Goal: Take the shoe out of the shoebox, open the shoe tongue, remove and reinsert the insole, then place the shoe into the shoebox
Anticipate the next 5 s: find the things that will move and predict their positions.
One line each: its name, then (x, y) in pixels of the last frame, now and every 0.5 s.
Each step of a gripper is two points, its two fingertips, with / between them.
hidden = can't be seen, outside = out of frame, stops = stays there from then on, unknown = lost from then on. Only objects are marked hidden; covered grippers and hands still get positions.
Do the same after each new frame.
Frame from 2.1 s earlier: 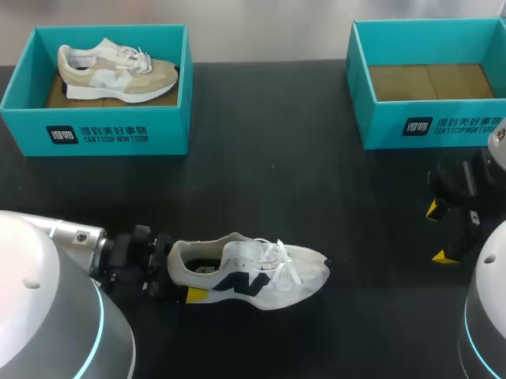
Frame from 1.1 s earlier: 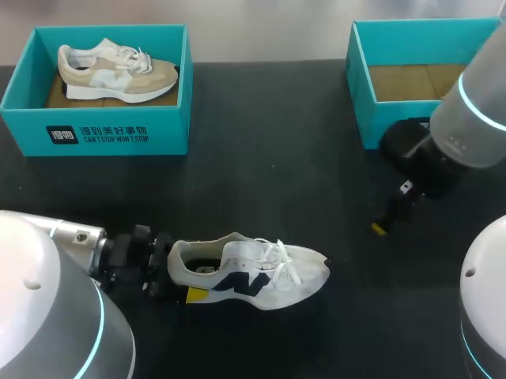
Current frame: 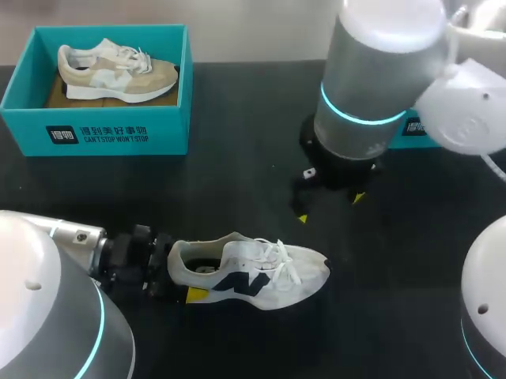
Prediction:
robot's right gripper: (301, 212)/(345, 195) (265, 207)/(313, 195) (224, 218)/(272, 210) (209, 232)/(255, 220) (205, 248)/(250, 231) (212, 257)/(253, 236) (220, 258)/(259, 235) (222, 260)/(261, 238) (238, 256)/(259, 245) (237, 254)/(258, 245) (236, 256)/(255, 249)

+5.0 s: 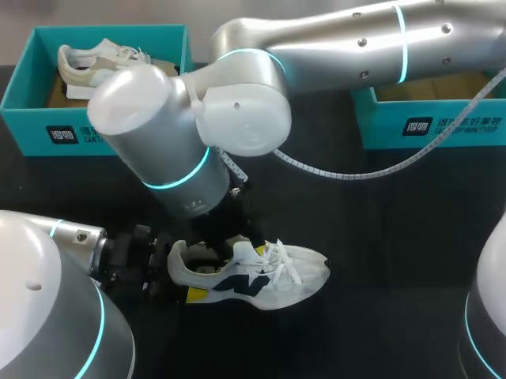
robot's right gripper: (236, 256)/(255, 249) (245, 252)/(255, 249) (263, 241)/(264, 241) (277, 246)/(278, 246) (289, 251)/(290, 251) (303, 257)/(304, 257) (313, 261)/(314, 260) (293, 257)/(324, 256) (277, 244)/(325, 246) (261, 245)/(309, 251) (266, 252)/(304, 257)

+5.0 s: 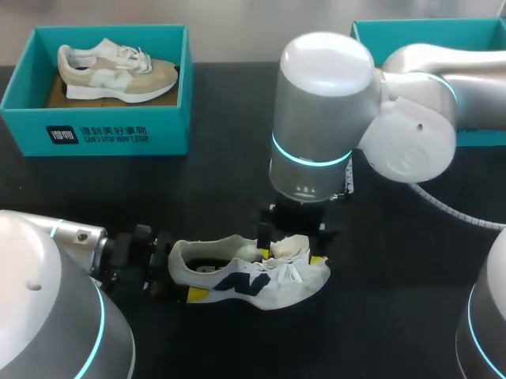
robot's right gripper: (266, 251)/(304, 256) (275, 258)/(286, 259) (288, 254)/(290, 255) (303, 255)/(304, 255) (314, 259)/(319, 259) (303, 256)/(339, 257) (289, 236)/(336, 229) (269, 216)/(307, 198) (247, 214)/(254, 207) (217, 217)/(217, 217) (210, 222)/(210, 222)

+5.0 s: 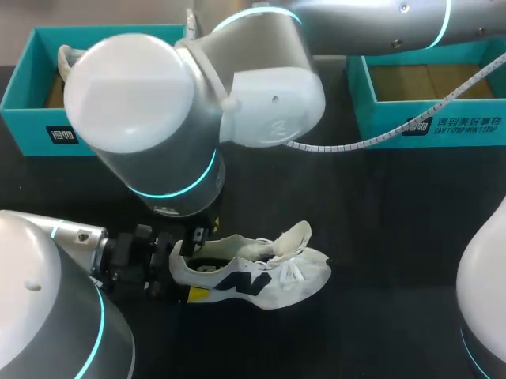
robot's right gripper: (208, 222)/(208, 222) (213, 236)/(213, 236) (207, 237)/(207, 237) (207, 247)/(207, 247) (213, 252)/(213, 252) (215, 256)/(215, 256) (224, 261)/(224, 261) (233, 261)/(233, 261) (239, 270)/(242, 255) (238, 277)/(240, 254) (236, 275)/(238, 260)

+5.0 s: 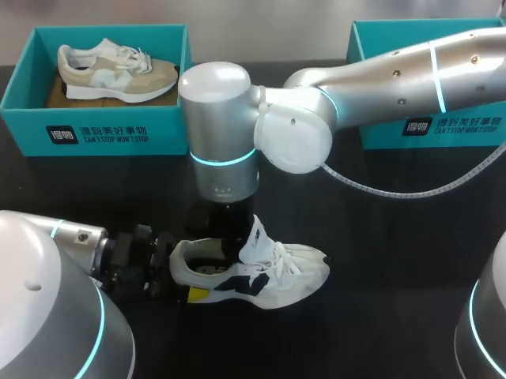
black insole with blue edge: (250, 273) (250, 273) (249, 273) (249, 273) (249, 271) (248, 268) (245, 264) (232, 259) (221, 254) stops
robot's right gripper: (236, 275)/(238, 260) (233, 281)/(236, 266) (234, 275)/(234, 271) (233, 275)/(233, 274) (236, 266)/(236, 266) (243, 259)/(243, 258) (240, 249)/(240, 248) (229, 240)/(229, 240) (208, 239)/(208, 239) (211, 244)/(199, 223) (217, 243)/(201, 206)

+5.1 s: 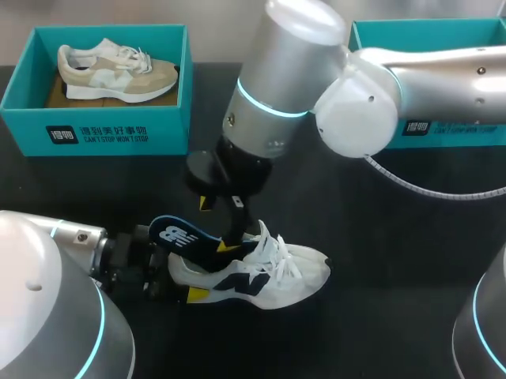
robot's right gripper: (218, 244)/(203, 206) (210, 237)/(200, 198) (208, 240)/(209, 203) (203, 238)/(216, 207) (196, 252)/(213, 217) (194, 260)/(215, 222) (191, 264)/(211, 226) (200, 253)/(209, 236) (203, 251)/(210, 236) (199, 258)/(213, 226) (201, 252)/(208, 238)

